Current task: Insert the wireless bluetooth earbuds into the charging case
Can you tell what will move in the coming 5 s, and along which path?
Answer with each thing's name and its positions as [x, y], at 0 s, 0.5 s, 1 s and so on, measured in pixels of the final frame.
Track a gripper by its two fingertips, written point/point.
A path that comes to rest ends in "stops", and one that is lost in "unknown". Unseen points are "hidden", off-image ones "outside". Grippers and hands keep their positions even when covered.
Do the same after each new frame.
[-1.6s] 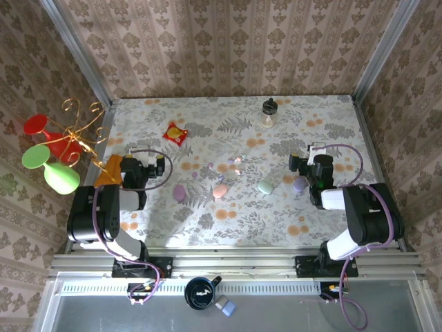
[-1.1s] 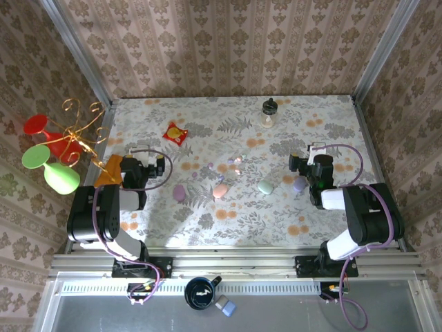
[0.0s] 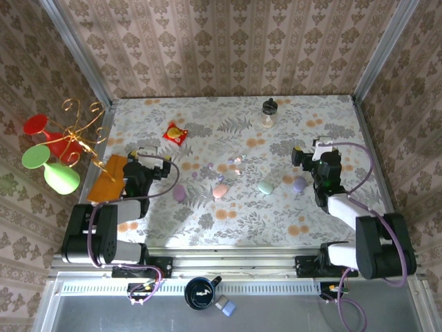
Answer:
purple earbud charging case: [179, 193] [179, 193] [179, 193] hidden hidden hidden hidden hidden hidden hidden [231, 185]
robot's left gripper: [141, 151]/[165, 156] [162, 145]/[185, 155] [169, 171]/[193, 177] [165, 191]/[187, 190] [170, 195]/[185, 194] [176, 194]/[185, 193] [190, 177]/[198, 180] [216, 179]/[222, 186] [229, 181]/[233, 189] [222, 177]/[228, 183] [229, 191]/[236, 194]
robot's right gripper: [298, 147]/[323, 147] [284, 153]/[307, 152] [249, 176]/[269, 169] [239, 183]/[259, 175] [232, 184]/[252, 177] [229, 183]/[249, 177] [231, 175]/[251, 172] [231, 173]/[241, 174] [227, 182]/[233, 184] [237, 174]/[248, 177] [260, 174]/[274, 177]

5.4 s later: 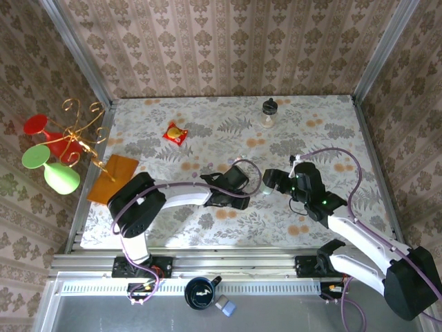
robot's left gripper: [235, 199]/[245, 202] [241, 201]/[257, 204] [233, 198]/[248, 199] [200, 174]/[219, 173] [187, 179]/[208, 176] [187, 179]/[208, 176] [189, 181]/[211, 180] stops
robot's right gripper: [266, 172]/[280, 176] [270, 174]/[285, 178] [273, 180]/[289, 182] [251, 196]/[269, 190] [242, 204]/[259, 197] [245, 206]/[259, 202] [246, 207]/[257, 204] [247, 208]/[259, 204] stops

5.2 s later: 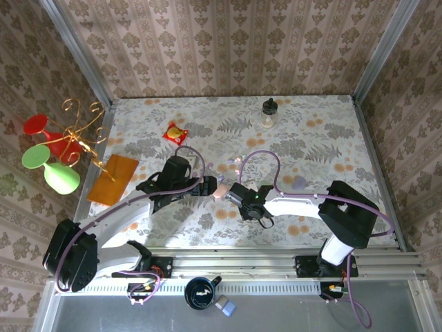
purple earbud charging case: hidden hidden hidden [241, 181] [236, 190] [231, 198] [232, 198] [233, 197] [233, 194] [233, 192] [226, 181]
robot's left gripper: [192, 181]/[214, 182] [191, 180]/[212, 182] [195, 170]/[213, 180] [222, 184]/[227, 204] [234, 196]/[232, 214] [234, 198]/[233, 211] [235, 200]/[234, 208] [235, 198]/[234, 206] [234, 195]/[234, 203] [234, 197]/[234, 205] [227, 182]/[228, 190]
robot's right gripper: [247, 210]/[258, 207] [250, 207]/[259, 204] [251, 188]/[258, 183] [243, 189]/[247, 183] [236, 202]/[239, 195] [236, 206]/[237, 199] [237, 208]/[238, 200] [237, 210]/[240, 193] [239, 194]/[247, 178] [241, 182]/[252, 167] [250, 162]/[266, 156]

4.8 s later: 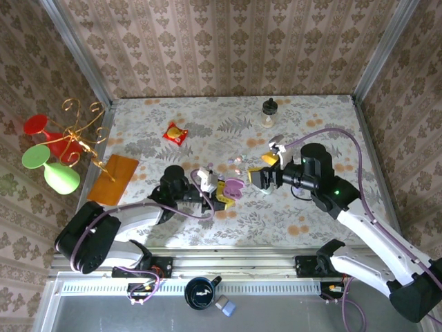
purple earbud charging case: [233, 189] [214, 170] [199, 163] [191, 158] [191, 158] [192, 158] [192, 159] [193, 160] [192, 160] [192, 159] [189, 157]
robot's left gripper: [234, 192]/[234, 200] [216, 173]/[219, 180] [201, 166]/[206, 172] [192, 160]/[198, 166] stops
robot's right gripper: [249, 170]/[262, 158] [244, 167]/[259, 166] [219, 163]/[230, 163] [207, 163]/[214, 163] [209, 166]/[212, 166] [219, 171]/[220, 171] [248, 198]/[249, 197] [251, 196]/[260, 195] [247, 195]/[260, 192] [255, 198]/[265, 194] [255, 196]/[265, 192]

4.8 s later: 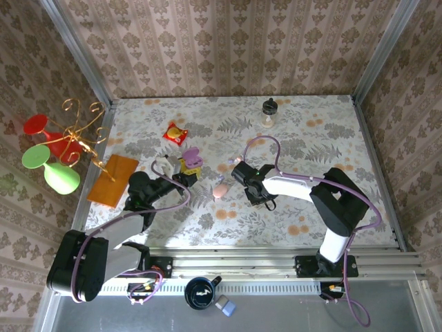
purple earbud charging case: [192, 158] [184, 156] [184, 156] [184, 156] [184, 156] [201, 161] [219, 166] [227, 168] [227, 167] [226, 166] [216, 159]
robot's left gripper: [194, 161]/[199, 167] [187, 158]/[193, 163] [182, 156]/[188, 161] [182, 156]/[188, 161] [186, 158]/[192, 163] [202, 161]/[207, 167] [221, 169]/[225, 177] [228, 170]/[231, 178] [227, 168]/[232, 176] [227, 167]/[232, 175] [226, 165]/[230, 172]
robot's right gripper: [258, 197]/[267, 194] [249, 193]/[259, 189] [252, 192]/[258, 189] [253, 194]/[258, 192] [252, 192]/[256, 190] [253, 184]/[257, 185] [240, 174]/[243, 174] [225, 168]/[228, 168] [223, 169]/[226, 169] [222, 168]/[225, 168] [223, 167]/[232, 166]

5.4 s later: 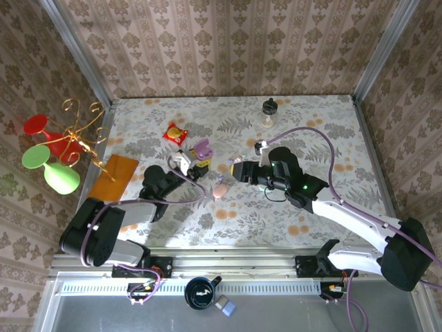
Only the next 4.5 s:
purple earbud charging case: [203, 150] [184, 142] [185, 143] [185, 145] [186, 145] [188, 147] [192, 150] [194, 151] stops
purple earbud: [207, 154] [189, 144] [189, 146] [189, 147] [190, 148] [192, 149] [196, 152] [199, 154] stops
robot's left gripper: [205, 152]/[210, 158] [186, 143]/[194, 149] [186, 145]/[194, 152] [187, 146]/[194, 153] [188, 147]/[195, 153] [189, 148]/[196, 154] [193, 151]/[200, 157] stops
robot's right gripper: [232, 167]/[241, 167] [213, 171]/[222, 173] [192, 174]/[199, 176] [191, 173]/[197, 175] [192, 173]/[195, 174] [206, 173]/[210, 175] [254, 195]/[258, 196] [259, 204]/[266, 207] [255, 207]/[262, 210] [245, 203]/[253, 206]

